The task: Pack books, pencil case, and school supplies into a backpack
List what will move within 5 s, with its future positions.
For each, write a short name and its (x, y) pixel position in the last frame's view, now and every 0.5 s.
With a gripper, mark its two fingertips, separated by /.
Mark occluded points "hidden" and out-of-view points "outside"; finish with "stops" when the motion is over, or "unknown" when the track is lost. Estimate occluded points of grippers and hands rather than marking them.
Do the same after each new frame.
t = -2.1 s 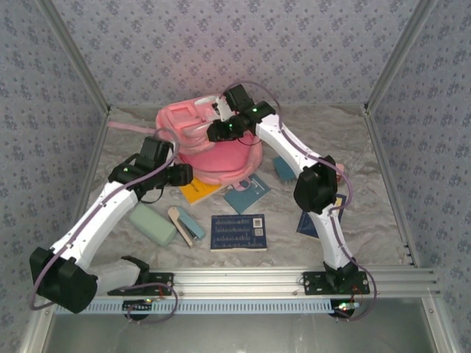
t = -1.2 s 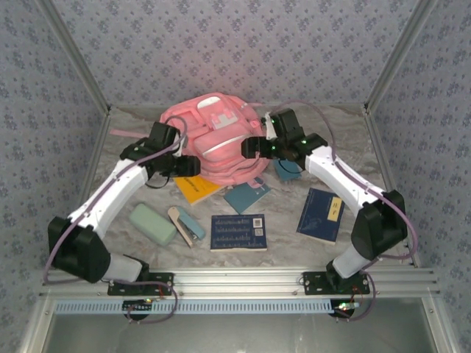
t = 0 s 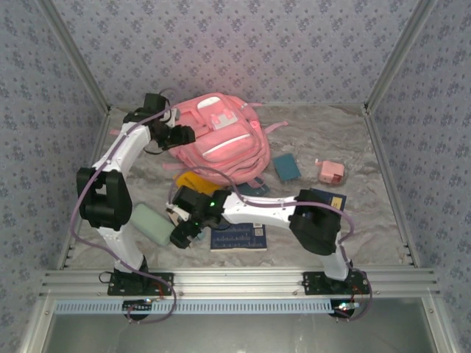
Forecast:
blue and beige stapler: (186, 225) (186, 225) (185, 224) (193, 219) (247, 191) (282, 178) (283, 180) (283, 181) (281, 174) (268, 158) (255, 144)
robot's left gripper: (182, 143)/(195, 139) (185, 145)/(197, 140) (186, 145)/(198, 140) (195, 133)/(208, 130) (213, 132)/(226, 131) (229, 141)/(239, 141) (234, 147)/(241, 147) (237, 150)/(237, 150) (230, 125)/(230, 125) (218, 105)/(218, 105) (213, 101)/(213, 101)
robot's right gripper: (176, 238)/(192, 216) (188, 237)/(202, 218) (190, 235)/(199, 222) (199, 228)/(208, 217) (248, 208)/(260, 200) (280, 195)/(293, 191) (281, 198)/(294, 194) (281, 199)/(293, 195) (281, 196)/(293, 193) (256, 170)/(267, 170) (239, 143)/(245, 149)

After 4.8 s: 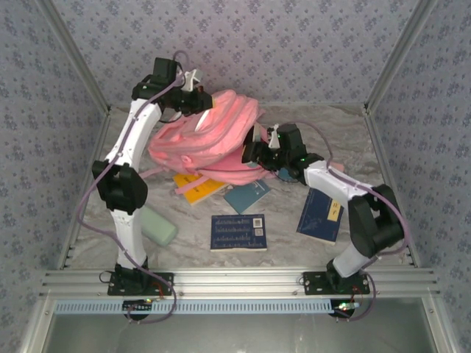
pink backpack: (210, 138) (213, 137) (212, 134) (208, 132) (208, 133) (205, 140) (205, 146) (210, 147) stops
robot's left gripper: (217, 105)/(217, 105) (214, 98)/(214, 98) (207, 93)/(207, 93) (190, 90)/(190, 90) (185, 91)/(185, 91) (192, 96)/(192, 96) (211, 109)/(211, 109) (220, 115)/(220, 115) (219, 114)/(219, 114) (216, 115)/(216, 115) (215, 115)/(215, 115)
robot's right gripper: (244, 151)/(252, 156) (214, 133)/(220, 139) (180, 143)/(193, 153) (189, 138)/(207, 146) (222, 146)/(243, 147) (198, 208)/(215, 187) (189, 214)/(205, 190) (184, 204)/(199, 179) (169, 246)/(179, 219) (170, 250)/(180, 224) (160, 246)/(172, 221)

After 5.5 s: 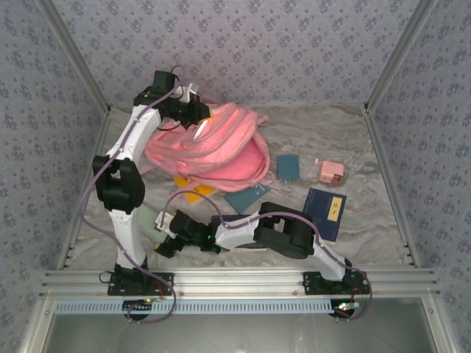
pink backpack: (208, 147) (208, 147) (207, 146) (207, 143) (204, 141) (201, 144) (205, 153) (210, 171) (213, 168) (216, 166) (217, 164)
green pencil case: (152, 224) (152, 223) (165, 221) (192, 204) (235, 182) (249, 163) (243, 153) (226, 157) hidden hidden hidden
yellow book: (202, 181) (202, 181) (202, 181) (202, 181) (202, 181) (202, 184) (208, 193) stops
robot's left gripper: (214, 116)/(214, 116) (213, 115)/(213, 115) (211, 115)/(211, 115) (205, 109)/(205, 109) (198, 105)/(198, 105) (196, 109)/(196, 109) (210, 115)/(210, 115) (207, 132)/(207, 132) (209, 131)/(209, 131) (208, 127)/(208, 127) (218, 128)/(218, 128)
robot's right gripper: (156, 242)/(169, 218) (156, 237)/(167, 218) (172, 235)/(181, 219) (197, 221)/(208, 207) (241, 202)/(256, 192) (249, 180)/(264, 173) (237, 169)/(250, 162) (215, 168)/(227, 158) (222, 169)/(233, 159) (226, 178)/(237, 168) (205, 163)/(222, 148)

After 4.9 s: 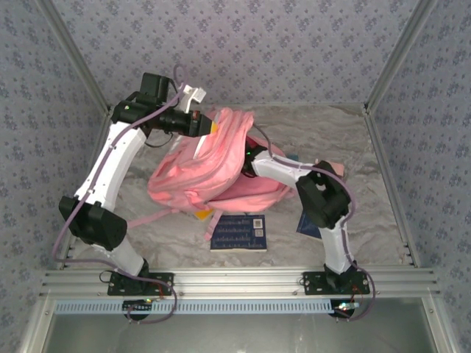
pink backpack: (218, 164) (213, 165) (202, 161) (188, 157) (191, 161) (191, 161) (191, 161) (191, 161) (192, 162) (206, 163) (218, 167)
pink pencil sharpener: (331, 172) (331, 172) (331, 172) hidden (331, 172) (331, 172) (331, 172) (329, 171) (328, 164) (300, 152) (272, 164)
robot's left gripper: (218, 129)/(218, 129) (204, 125)/(204, 125) (193, 127)/(193, 127) (184, 125)/(184, 125) (195, 134)/(195, 134) (196, 133)/(196, 133) (197, 134)/(197, 134) (197, 134)/(197, 134) (198, 135)/(198, 135) (214, 131)/(214, 131) (211, 124)/(211, 124)
robot's right gripper: (209, 163)/(224, 150) (215, 160)/(236, 144) (231, 155)/(252, 145) (267, 141)/(295, 138) (321, 153)/(347, 161) (327, 164)/(353, 169) (321, 169)/(346, 176) (318, 173)/(340, 178) (318, 168)/(338, 173) (288, 152)/(308, 156) (265, 173)/(285, 172)

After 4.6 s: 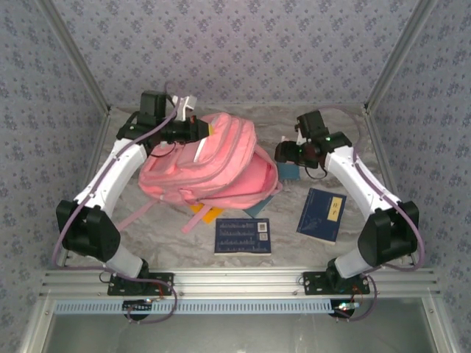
pink backpack: (209, 163) (220, 168) (220, 167) (219, 167) (219, 168) (208, 164) (195, 159) stops
pink pencil sharpener: (293, 150) (267, 168) hidden hidden hidden hidden hidden hidden hidden hidden hidden
robot's left gripper: (215, 131)/(215, 131) (213, 124)/(213, 124) (215, 124)/(215, 124) (215, 123)/(215, 123) (214, 125)/(214, 125) (203, 124)/(203, 124) (185, 119)/(185, 119) (191, 128)/(191, 128) (193, 133)/(193, 133) stops
robot's right gripper: (281, 155)/(301, 158) (260, 176)/(279, 175) (230, 180)/(246, 177) (198, 181)/(217, 178) (206, 184)/(228, 179) (245, 174)/(266, 168) (280, 161)/(305, 165) (280, 164)/(305, 165) (279, 171)/(304, 169) (275, 175)/(299, 173) (276, 174)/(295, 174)

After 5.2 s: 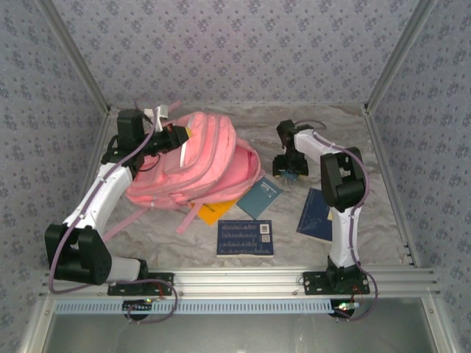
pink backpack: (193, 162) (195, 164) (201, 164) (204, 162) (209, 166) (211, 166) (211, 166) (211, 165) (210, 164) (202, 157) (183, 146)
small teal wallet: (289, 168) hidden hidden hidden (292, 173) (264, 169) (251, 166) hidden hidden hidden hidden
robot's left gripper: (193, 132)/(193, 132) (199, 135)/(199, 135) (206, 134)/(206, 134) (207, 129)/(207, 129) (213, 130)/(213, 130) (215, 127)/(215, 127) (217, 126)/(217, 126) (216, 126)/(216, 126) (211, 125)/(211, 125) (191, 117)/(191, 117) (171, 114)/(172, 114)
robot's right gripper: (280, 175)/(299, 174) (291, 172)/(311, 175) (291, 185)/(310, 188) (294, 183)/(311, 186) (288, 175)/(307, 175) (256, 177)/(271, 172) (232, 170)/(246, 164) (200, 155)/(221, 147) (214, 167)/(237, 156) (235, 173)/(255, 161) (262, 175)/(283, 173)

